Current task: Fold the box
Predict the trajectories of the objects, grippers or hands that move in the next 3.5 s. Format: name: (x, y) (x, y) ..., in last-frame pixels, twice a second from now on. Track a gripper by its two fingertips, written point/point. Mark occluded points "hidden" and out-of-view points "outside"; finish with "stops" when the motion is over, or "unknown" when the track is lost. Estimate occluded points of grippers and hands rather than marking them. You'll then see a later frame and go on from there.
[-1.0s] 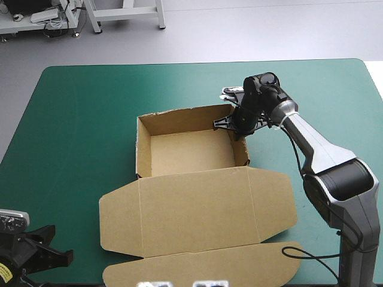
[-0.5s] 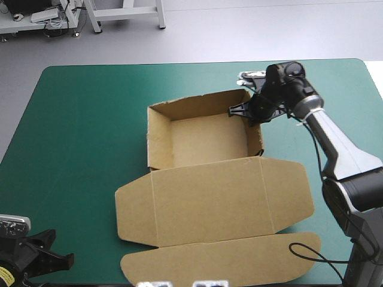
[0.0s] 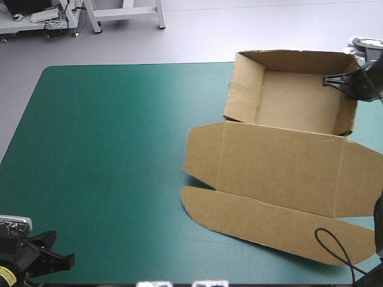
brown cardboard box: (290, 160) (328, 188) (331, 192) stops
left gripper: (17, 225)/(54, 232) (18, 227)/(56, 234) (19, 227)/(56, 234) (17, 226)/(55, 233) (16, 226)/(53, 233) (19, 227)/(56, 235) (25, 231)/(61, 238) (31, 235)/(67, 242)
right gripper: (346, 97)/(351, 98) outside outside outside (340, 154)/(381, 158) (337, 168)/(378, 171) (331, 194)/(372, 196) (326, 221)/(366, 221)

